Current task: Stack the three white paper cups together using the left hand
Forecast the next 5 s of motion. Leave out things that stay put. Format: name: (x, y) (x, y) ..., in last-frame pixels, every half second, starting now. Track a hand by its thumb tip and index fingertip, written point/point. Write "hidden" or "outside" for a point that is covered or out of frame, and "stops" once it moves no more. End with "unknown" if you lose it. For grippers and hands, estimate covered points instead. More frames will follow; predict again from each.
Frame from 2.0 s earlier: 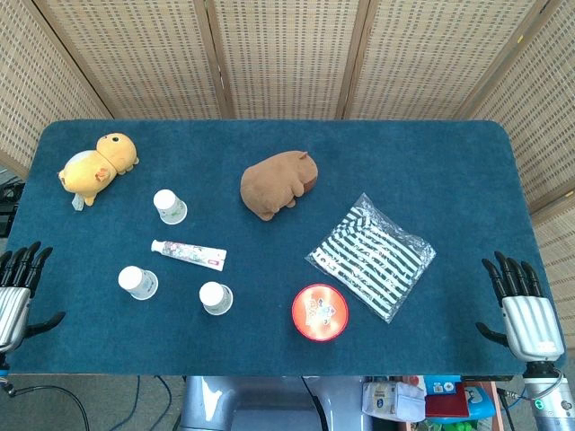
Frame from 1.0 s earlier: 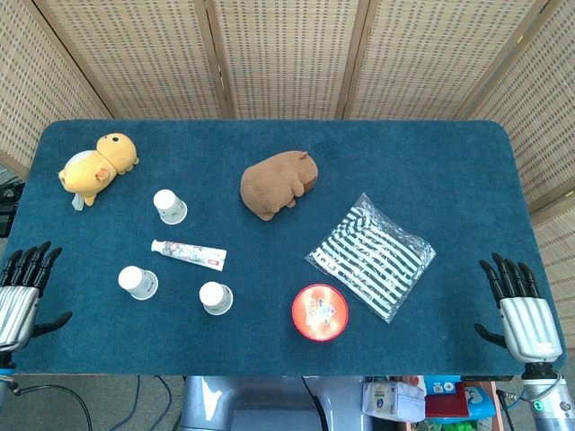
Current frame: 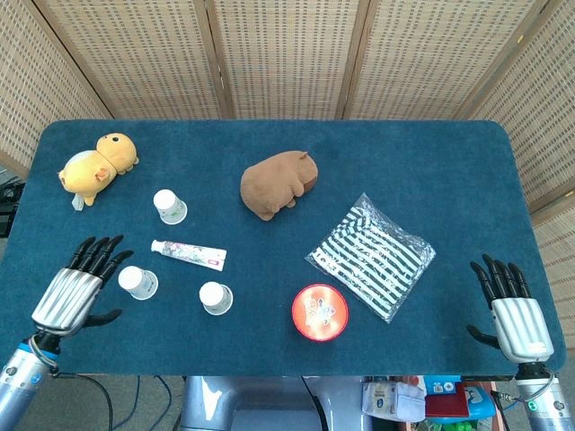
white paper cup: (216, 298) (216, 298) (216, 298) (216, 298) (216, 298) (216, 298) (214, 296) (200, 282) (151, 268) (122, 275) (124, 277)
left robot hand: (121, 312)/(132, 252) (167, 311)/(188, 260) (214, 319)/(243, 271) (203, 314)/(230, 267) (202, 313)/(227, 271) (205, 312)/(225, 273) (203, 309)/(221, 272) (186, 297)/(204, 261) (137, 283)/(152, 246) (108, 289)/(123, 253) (111, 291)/(125, 254)
right robot hand: (467, 326)/(471, 262) (467, 325)/(474, 261) (472, 323)/(481, 259) (473, 322)/(483, 258) (475, 321)/(487, 257) (475, 321)/(488, 257) (475, 321)/(488, 257) (474, 321)/(486, 257) (471, 322)/(482, 257) stops

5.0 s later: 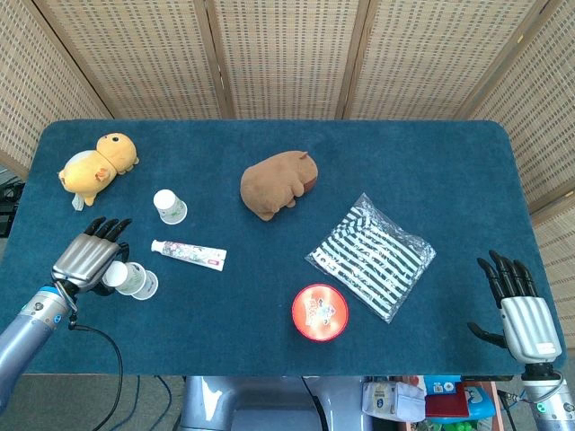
white paper cup: (124, 277) (136, 283) stops
white paper cup: (170, 207) (170, 207) (170, 207) (170, 207) (170, 207) (170, 207) (170, 207) (170, 211) (169, 220) (167, 213) (172, 215)
left robot hand: (111, 291)/(125, 254) (113, 296)/(137, 245) (112, 271)/(131, 210) (130, 248)/(145, 188) (143, 235)/(156, 178) (150, 230)/(162, 178) (157, 229)/(168, 182) (165, 230)/(173, 193) (167, 233)/(172, 206) (167, 225)/(171, 200) (170, 225)/(172, 199)
right robot hand: (467, 323)/(478, 259) (468, 323)/(479, 259) (465, 324)/(475, 260) (465, 323)/(476, 258) (468, 321)/(479, 257) (469, 321)/(480, 257) (469, 319)/(481, 256) (475, 317)/(490, 254) (474, 316)/(490, 252) (473, 317)/(488, 253) (469, 317)/(481, 254)

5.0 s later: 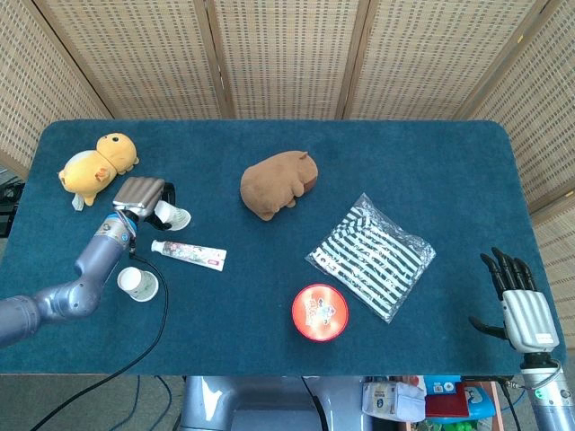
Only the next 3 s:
white paper cup: (172, 215) (157, 246) (126, 277) (122, 276) (121, 281) (130, 285) (137, 286)
left robot hand: (170, 225)/(172, 199) (155, 258)/(162, 232) (124, 290)/(132, 263) (119, 289)/(126, 262) (117, 293)/(127, 266) (117, 287)/(136, 247) (119, 270)/(135, 218)

